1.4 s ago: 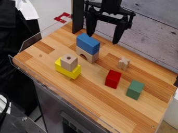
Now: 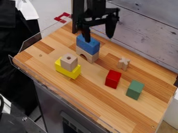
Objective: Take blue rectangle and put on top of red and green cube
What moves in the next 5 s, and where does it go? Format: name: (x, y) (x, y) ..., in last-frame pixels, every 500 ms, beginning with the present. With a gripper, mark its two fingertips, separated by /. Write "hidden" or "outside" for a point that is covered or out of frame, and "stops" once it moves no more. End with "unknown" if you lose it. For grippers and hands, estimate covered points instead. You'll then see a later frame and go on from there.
blue rectangular block: (88, 44) (88, 44) (88, 44) (89, 45) (90, 45) (97, 44) (112, 51) (128, 70) (130, 74) (130, 76) (128, 80)
black robot gripper: (88, 42)/(110, 38) (81, 39)/(101, 33) (77, 41)/(95, 34) (80, 43)/(96, 37) (84, 45)/(96, 40) (92, 44)/(103, 39) (106, 51)/(117, 45) (121, 70)/(133, 64) (123, 75)/(135, 69) (123, 77)/(134, 70) (122, 82)/(132, 74)

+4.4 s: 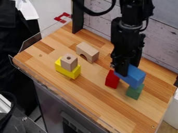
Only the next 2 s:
blue rectangular block: (130, 75) (128, 79) (128, 81) stops
black robot gripper: (123, 76)/(135, 70) (122, 81)/(133, 74) (123, 82)/(133, 75) (116, 67)/(132, 59) (110, 52)/(131, 43)

